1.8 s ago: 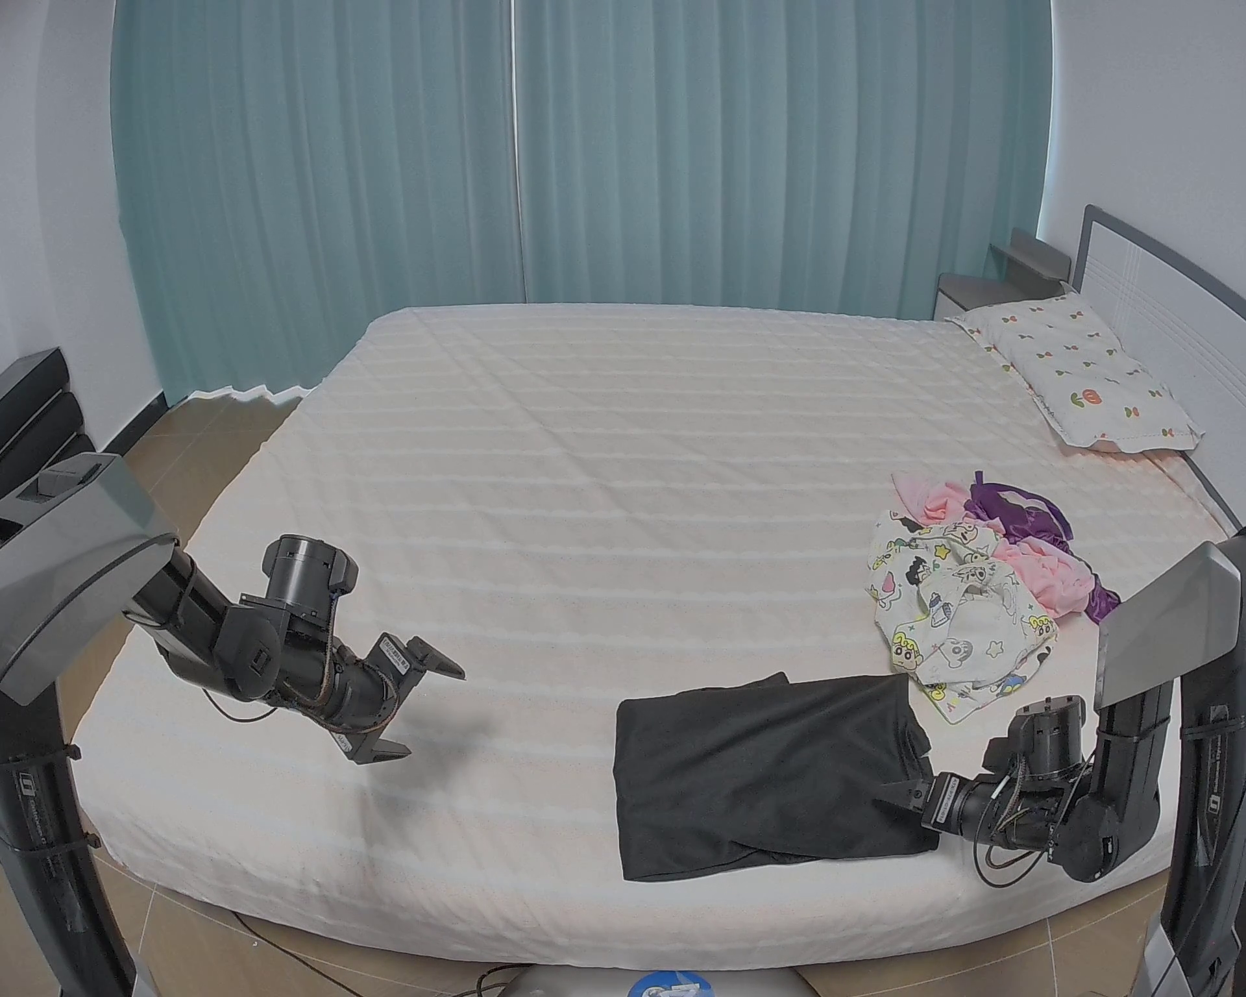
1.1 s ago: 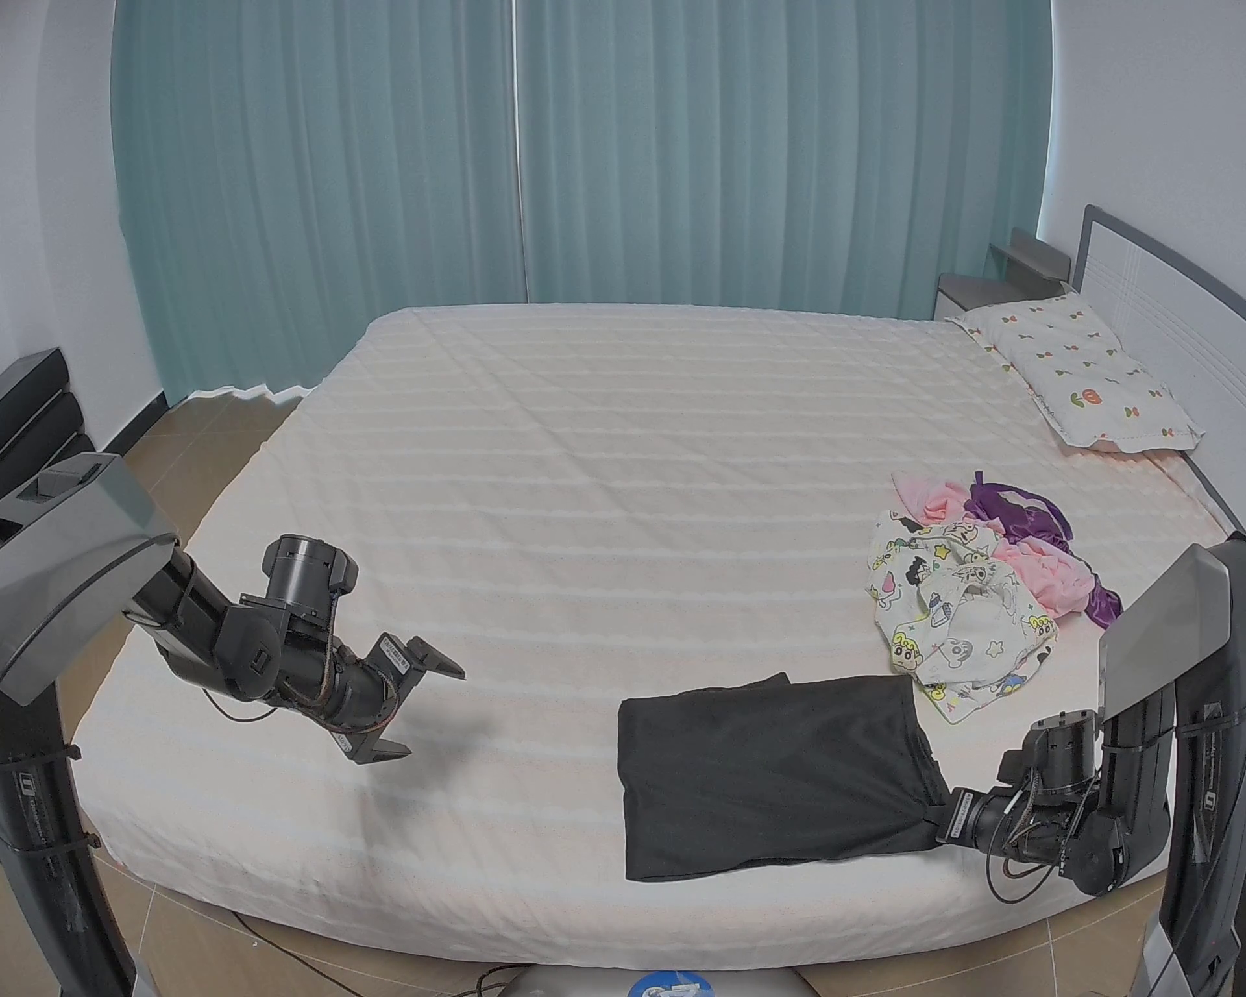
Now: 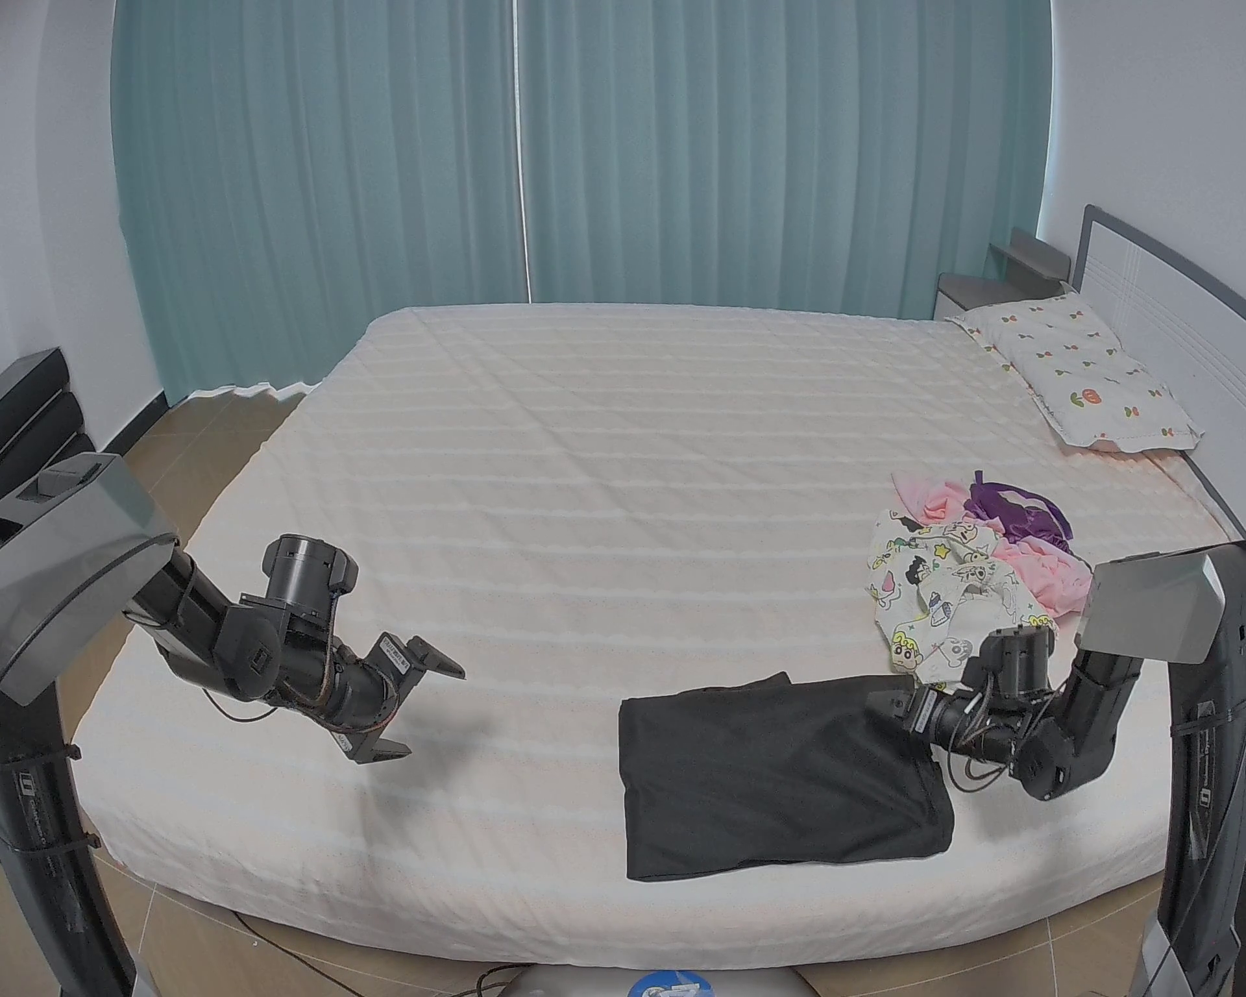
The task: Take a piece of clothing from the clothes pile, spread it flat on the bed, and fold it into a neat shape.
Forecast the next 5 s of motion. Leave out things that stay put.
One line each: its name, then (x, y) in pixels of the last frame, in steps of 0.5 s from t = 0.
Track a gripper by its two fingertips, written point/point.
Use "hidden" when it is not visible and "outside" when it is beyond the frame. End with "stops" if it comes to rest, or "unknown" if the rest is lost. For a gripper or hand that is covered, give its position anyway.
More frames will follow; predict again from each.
black folded shorts: (777, 777) (777, 777) (777, 777) (777, 777) (774, 761) (770, 729) (747, 717) (691, 721) (672, 727) stops
robot's left gripper: (411, 748)/(463, 675) (411, 748)/(464, 675) (411, 748)/(464, 675) (411, 748)/(464, 675) (412, 749)/(465, 676) (412, 748)/(464, 676) (410, 745)/(464, 673) (411, 742)/(464, 670) (417, 725)/(482, 666) (468, 709)/(542, 667) (505, 728)/(579, 697)
robot's right gripper: (871, 683)/(928, 707) (882, 668)/(895, 676) (893, 665)/(896, 668) (881, 648)/(927, 692) (911, 692)/(955, 737) (921, 714)/(955, 770) (919, 717)/(952, 773) (918, 718)/(952, 774) (915, 721)/(950, 777) (907, 729)/(943, 784) (900, 736)/(937, 790)

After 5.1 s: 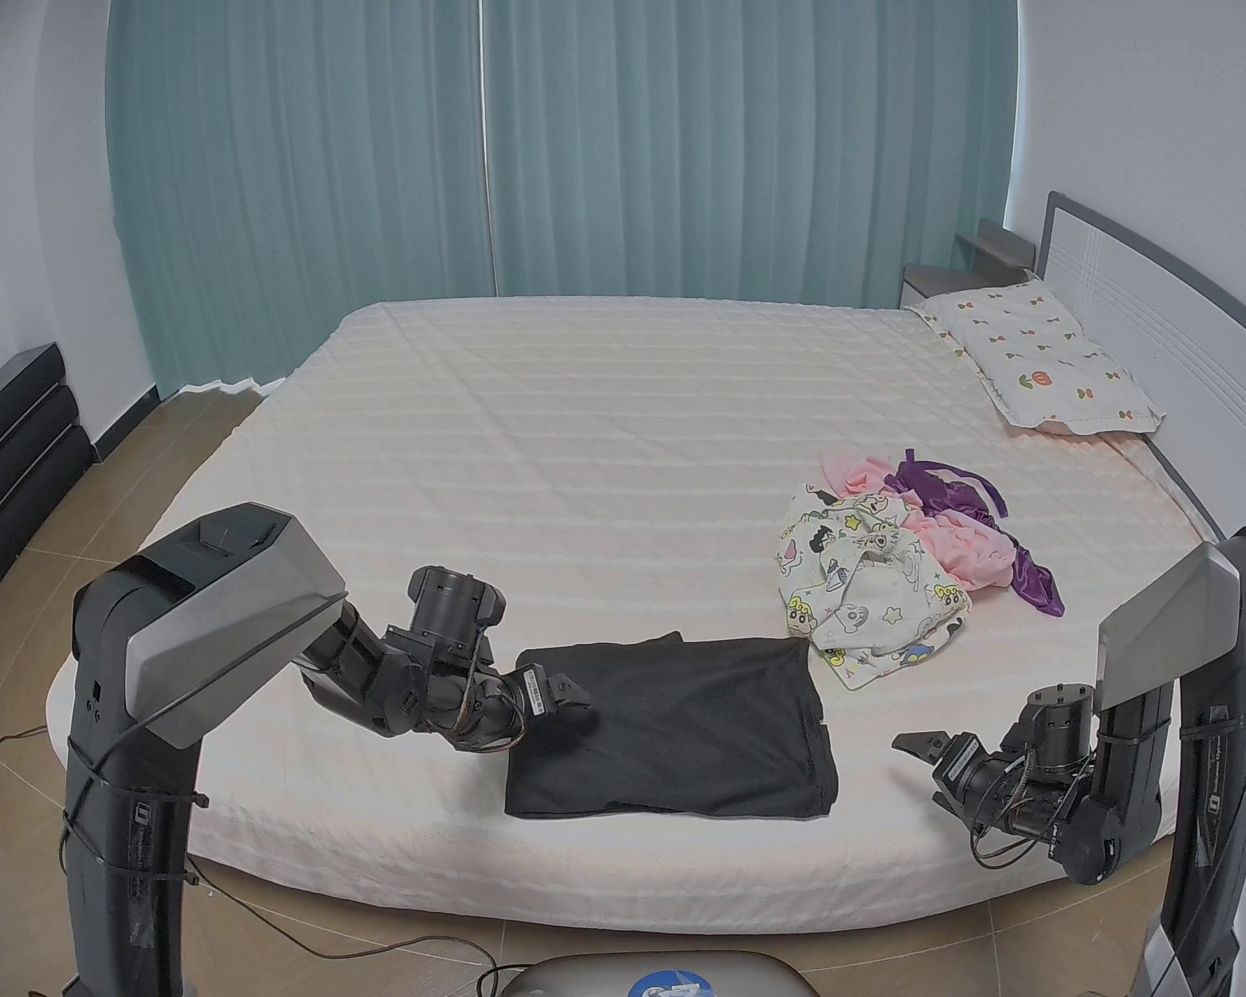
black folded shorts: (670, 728) (669, 728) (667, 728) (664, 726) (666, 726) (666, 728) (667, 730) (668, 732) (668, 733) (669, 752) (670, 771)
robot's left gripper: (510, 729)/(585, 699) (541, 733)/(592, 716) (542, 720)/(548, 718) (540, 716)/(545, 714) (517, 708)/(522, 705) (500, 703)/(505, 700) (494, 701)/(498, 698) (461, 727)/(528, 687) (462, 718)/(530, 673) (476, 682)/(541, 635) (500, 677)/(567, 636)

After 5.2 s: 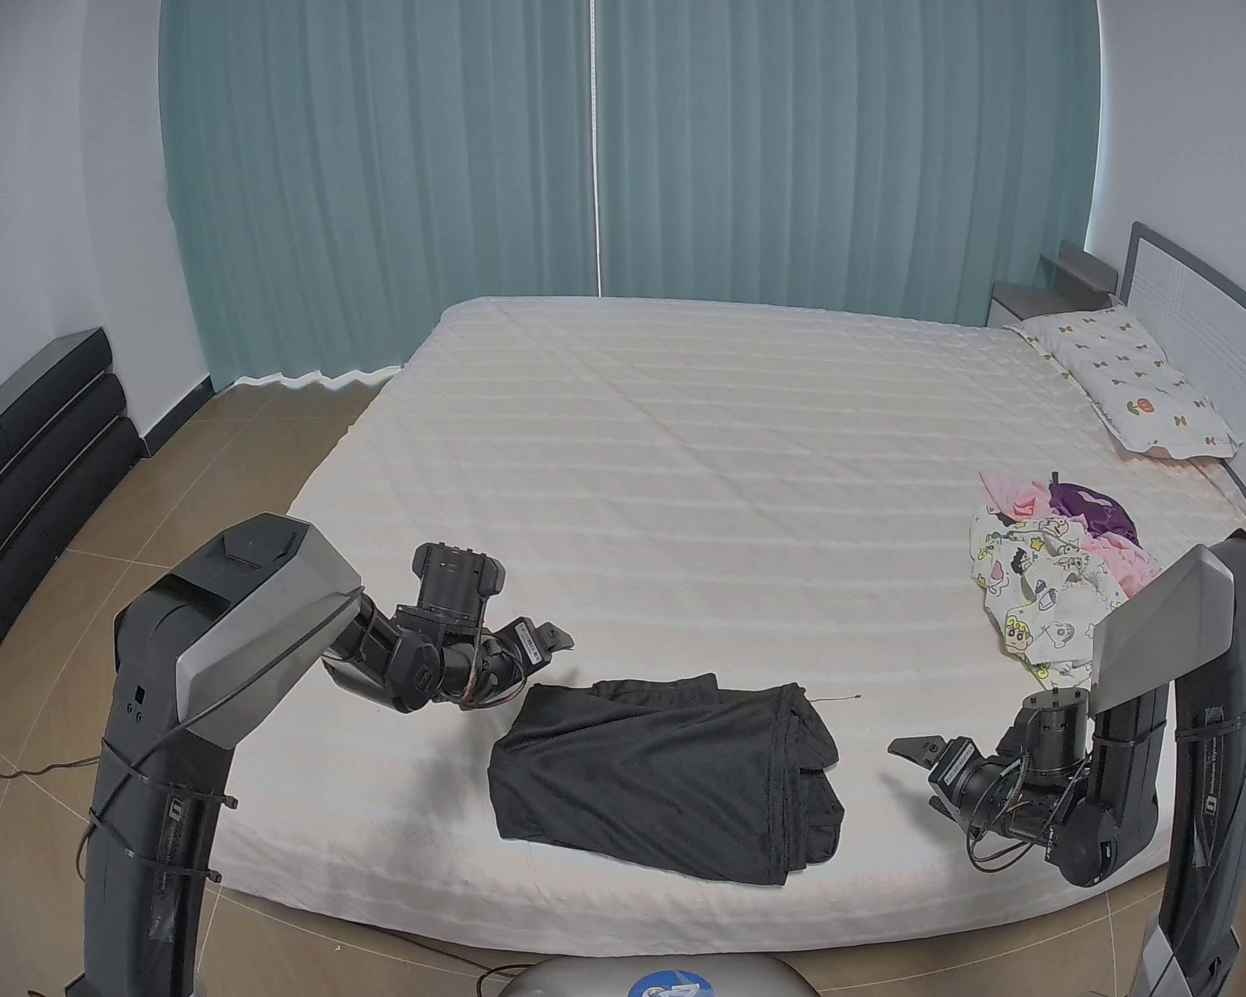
black folded shorts: (670, 777) (670, 777) (669, 776) (668, 775) (668, 775) (668, 775) (657, 768) (650, 763) (650, 761) stops
robot's left gripper: (504, 685)/(571, 645) (538, 676)/(541, 674) (518, 653)/(522, 650) (502, 646)/(506, 643) (505, 685)/(570, 643) (523, 695)/(574, 666) (520, 654)/(526, 651) stops
robot's right gripper: (896, 742)/(934, 795) (895, 742)/(934, 795) (896, 742)/(934, 795) (895, 741)/(934, 794) (895, 742)/(934, 794) (893, 745)/(932, 797) (857, 710)/(899, 759) (772, 665)/(828, 703) (710, 661)/(775, 690) (760, 659)/(765, 661) (767, 633)/(771, 635)

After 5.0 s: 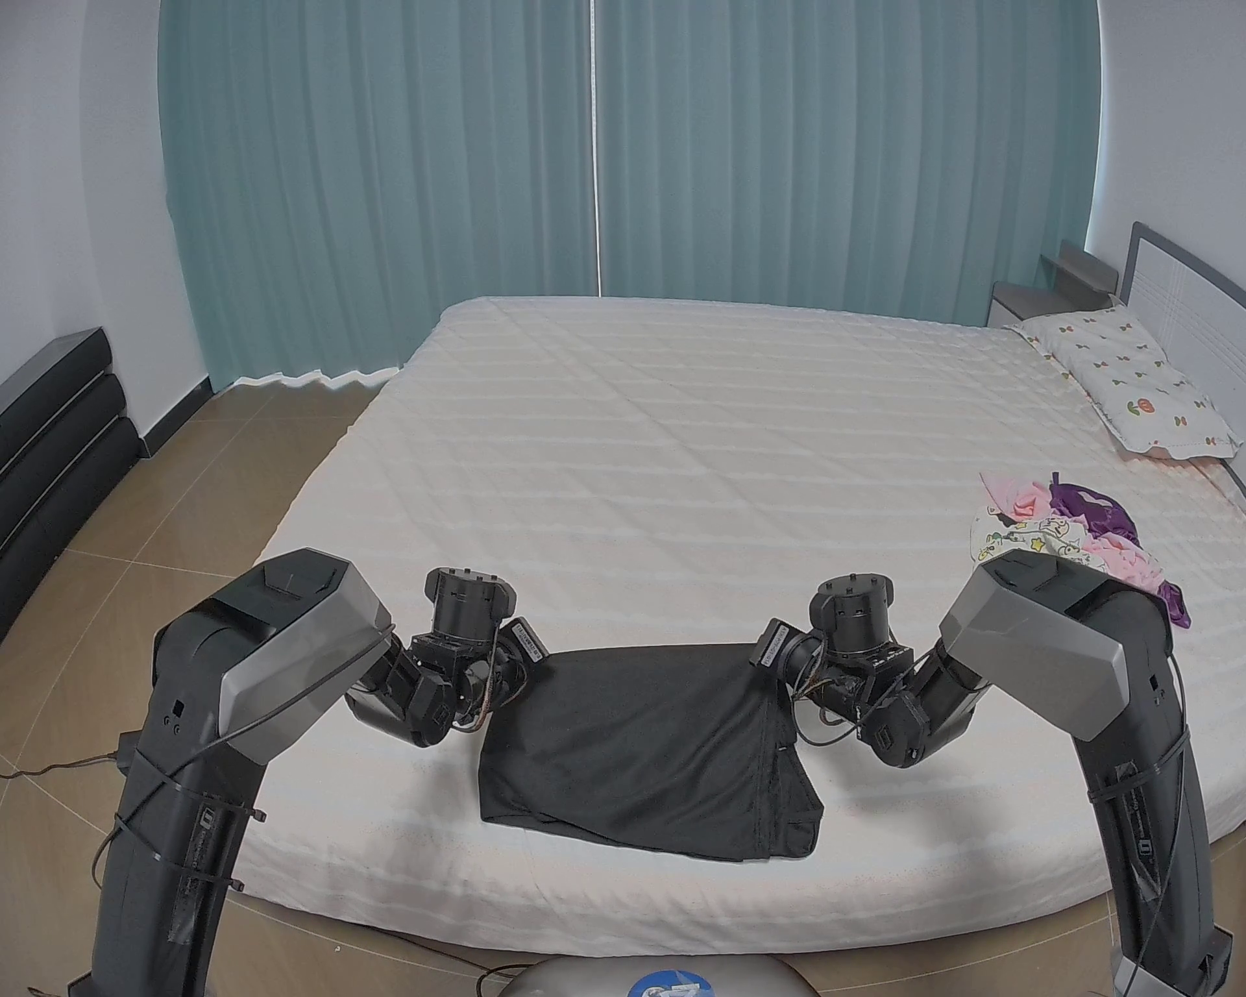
robot's left gripper: (515, 652)/(521, 648) (498, 669)/(544, 638) (487, 651)/(547, 607) (418, 590)/(483, 542) (328, 536)/(403, 481) (191, 558)/(262, 497) outside/(46, 640) outside/(34, 774) (17, 807)/(93, 832) (65, 829)/(160, 890) (64, 831)/(157, 887)
robot's right gripper: (767, 633)/(771, 635) (742, 631)/(787, 654) (763, 605)/(822, 646) (841, 593)/(895, 644) (962, 534)/(1016, 587) (1118, 611)/(1160, 639) (1191, 778)/(1241, 746) (1182, 816)/(1243, 777) (1167, 844)/(1237, 792) (1178, 835)/outside (1160, 851)/(1230, 803)

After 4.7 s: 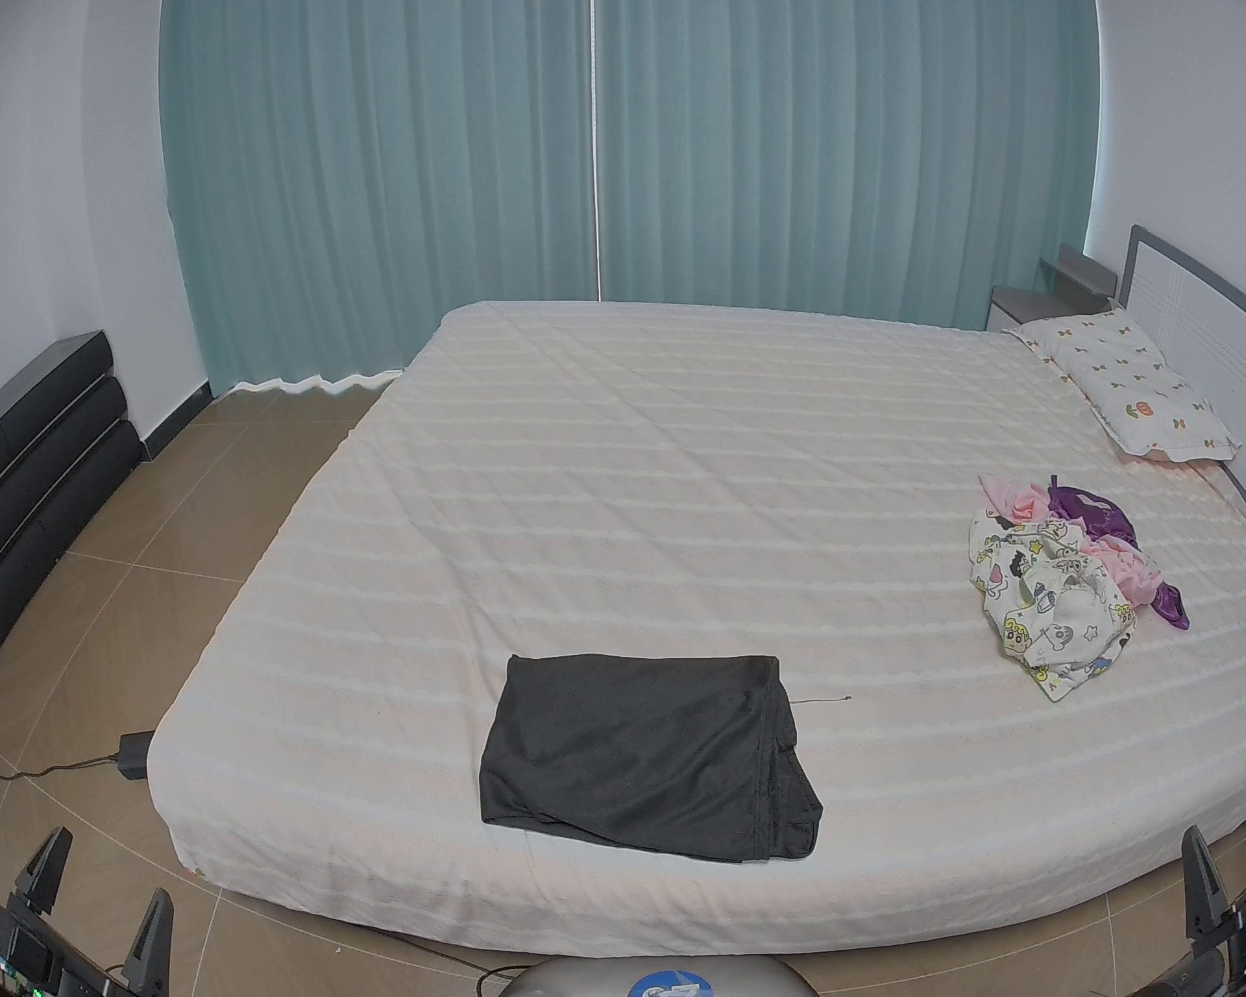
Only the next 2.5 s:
robot's right gripper: (1195, 824)/outside (1170, 839)/(1237, 794) stops

